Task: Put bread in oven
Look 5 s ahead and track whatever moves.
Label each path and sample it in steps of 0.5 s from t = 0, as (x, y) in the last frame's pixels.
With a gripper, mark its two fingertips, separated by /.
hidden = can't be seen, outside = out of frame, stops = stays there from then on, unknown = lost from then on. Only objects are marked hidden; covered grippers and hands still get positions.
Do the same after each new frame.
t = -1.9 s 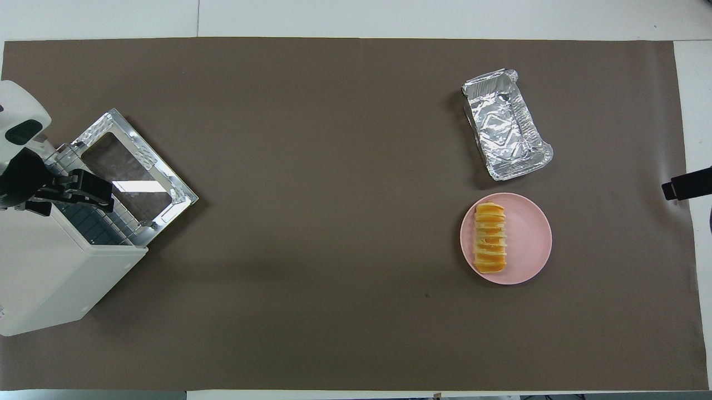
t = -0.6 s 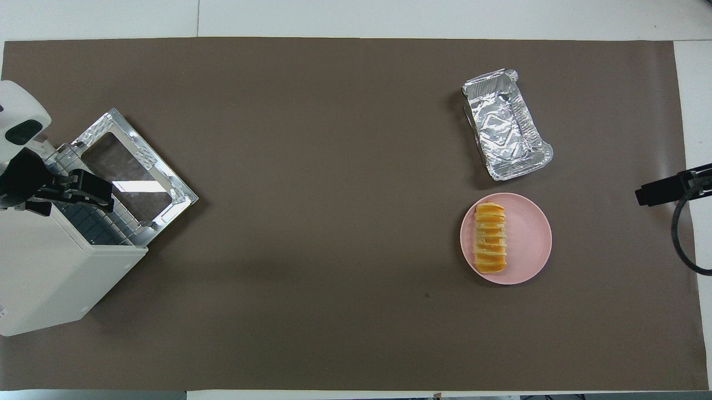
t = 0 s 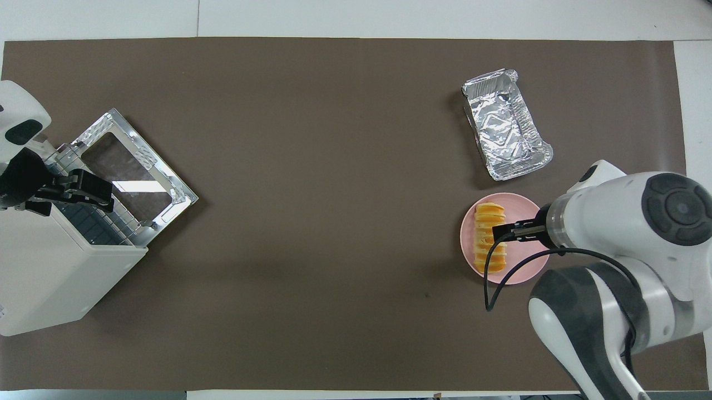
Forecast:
ridged golden bread loaf: (491, 238) (491, 238) (491, 238) (491, 238) (491, 238) (492, 232) (519, 189) (533, 149) (515, 129) (497, 112) (497, 112)
robot's right gripper: (536, 228)/(491, 233) (513, 218)/(473, 222) (514, 221)/(474, 225) (511, 220)/(472, 224) (502, 221)/(477, 223) (491, 218)/(487, 218) (516, 180)/(510, 181) (535, 130)/(530, 132) (510, 103)/(506, 105) (495, 96)/(491, 98) (497, 96)/(483, 102)

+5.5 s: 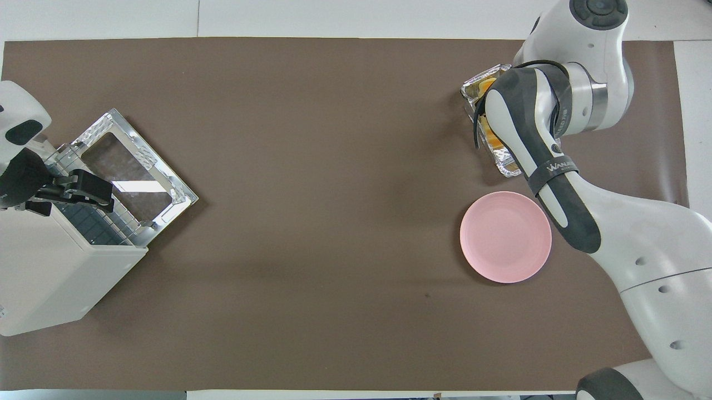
ridged golden bread loaf: (497, 112) (497, 112) (497, 112) (495, 114) (496, 117) (491, 123) (434, 131) (334, 156) (324, 174) (324, 180) (325, 181)
aluminium foil tray: (505, 120) (505, 120) (505, 120) (504, 121) (505, 124) (501, 129) (443, 140) (332, 168) (323, 186) (325, 192) (326, 192)
robot's left gripper: (107, 204)/(48, 208) (107, 204)/(48, 208) (107, 204)/(48, 208) (107, 204)/(48, 208) (107, 204)/(48, 208) (107, 204)/(48, 208) (107, 204)/(48, 208) (107, 204)/(48, 208) (107, 204)/(48, 208) (107, 204)/(48, 208) (143, 191)/(83, 193)
robot's right gripper: (523, 95)/(486, 111) (556, 81)/(520, 103) (547, 93)/(518, 116) (528, 105)/(521, 110) (521, 107)/(520, 108) (526, 113)/(526, 113) (435, 138)/(434, 138) (367, 166)/(367, 166) (352, 183)/(351, 183) (362, 186)/(346, 187) (427, 163)/(382, 165)

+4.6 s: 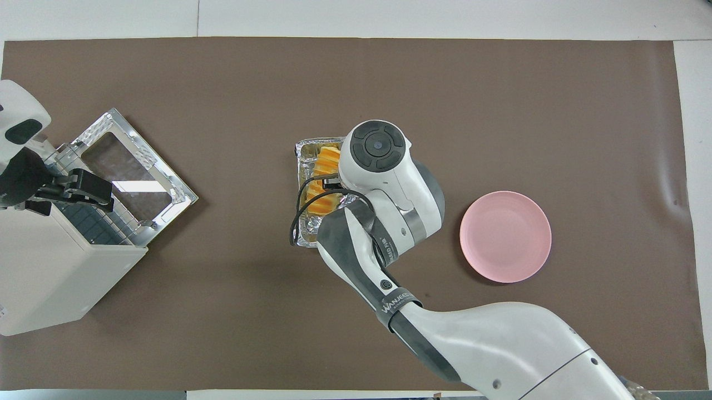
ridged golden bread loaf: (325, 181) (325, 181) hidden hidden hidden hidden (207, 156) (130, 156) (77, 170) (59, 184) (60, 189)
aluminium foil tray: (326, 192) (326, 192) (326, 192) (327, 192) (328, 192) (303, 186) (208, 162) (135, 159) (83, 174) (65, 183) (67, 187)
robot's left gripper: (107, 204)/(48, 208) (202, 178)/(145, 182) (362, 193)/(318, 196) (379, 205)/(342, 209) (364, 202)/(350, 204) (347, 201)/(347, 201) (255, 153)/(254, 153) (166, 144)/(166, 144) (116, 158)/(115, 159) (104, 176)/(103, 176) (113, 178)/(112, 179)
robot's right gripper: (370, 186)/(344, 188) (471, 148)/(424, 153) (620, 131)/(571, 144) (673, 157)/(617, 173) (709, 170)/(649, 186) outside/(662, 197) outside/(656, 198) stops

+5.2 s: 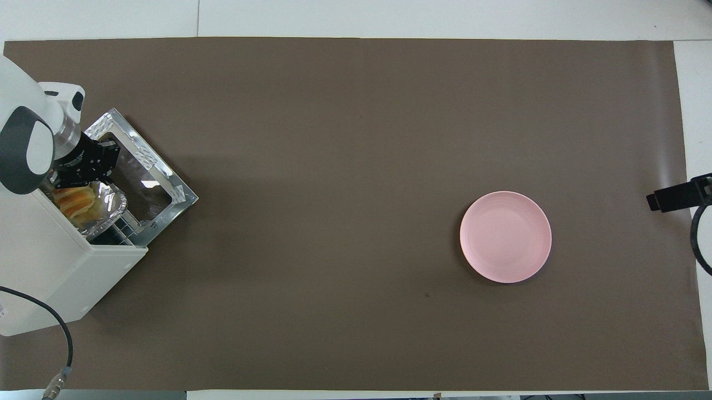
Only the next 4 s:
robot's left gripper: (108, 179)/(107, 179) (95, 180)/(94, 181) (97, 183)/(96, 184) (105, 190)/(99, 194) (120, 157)/(81, 179) (114, 143)/(60, 160) (87, 194)/(25, 199) (95, 202)/(35, 206) (92, 203)/(31, 207)

